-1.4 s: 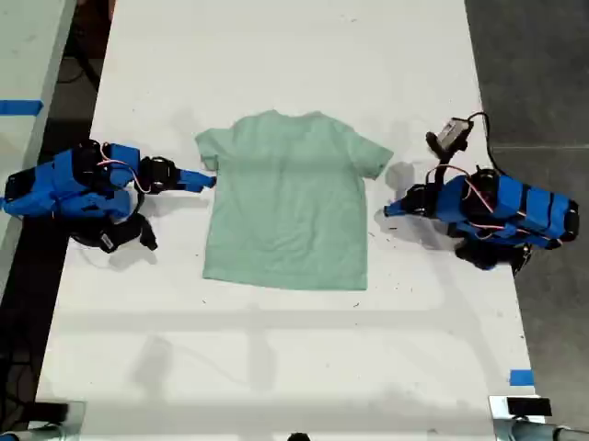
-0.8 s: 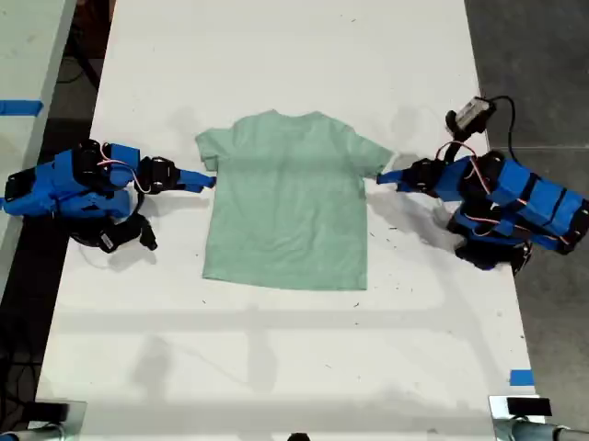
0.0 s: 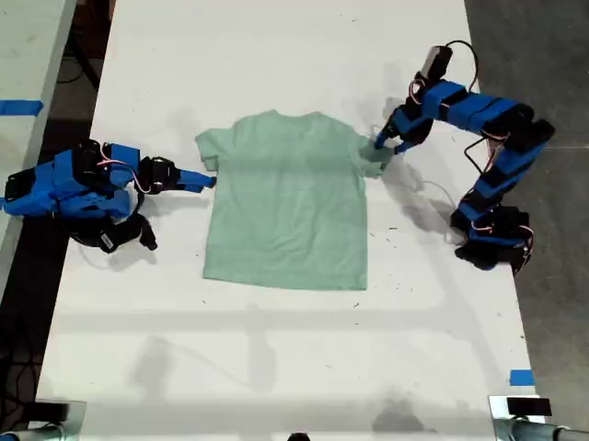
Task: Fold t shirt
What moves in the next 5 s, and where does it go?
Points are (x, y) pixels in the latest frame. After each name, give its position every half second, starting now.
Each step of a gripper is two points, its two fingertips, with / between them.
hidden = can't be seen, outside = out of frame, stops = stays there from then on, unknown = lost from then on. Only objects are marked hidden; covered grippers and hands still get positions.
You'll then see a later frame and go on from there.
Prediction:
robot's left gripper: (207, 188)/(213, 185) (207, 188)/(213, 185) (207, 188)/(213, 185) (207, 188)/(213, 185) (207, 188)/(213, 185) (207, 188)/(213, 185) (204, 210)/(210, 202) (205, 196)/(205, 196) stops
robot's right gripper: (399, 147)/(413, 153) (335, 125)/(337, 126) (337, 125)/(345, 128) (387, 190)/(388, 190) (393, 204)/(393, 205) stops

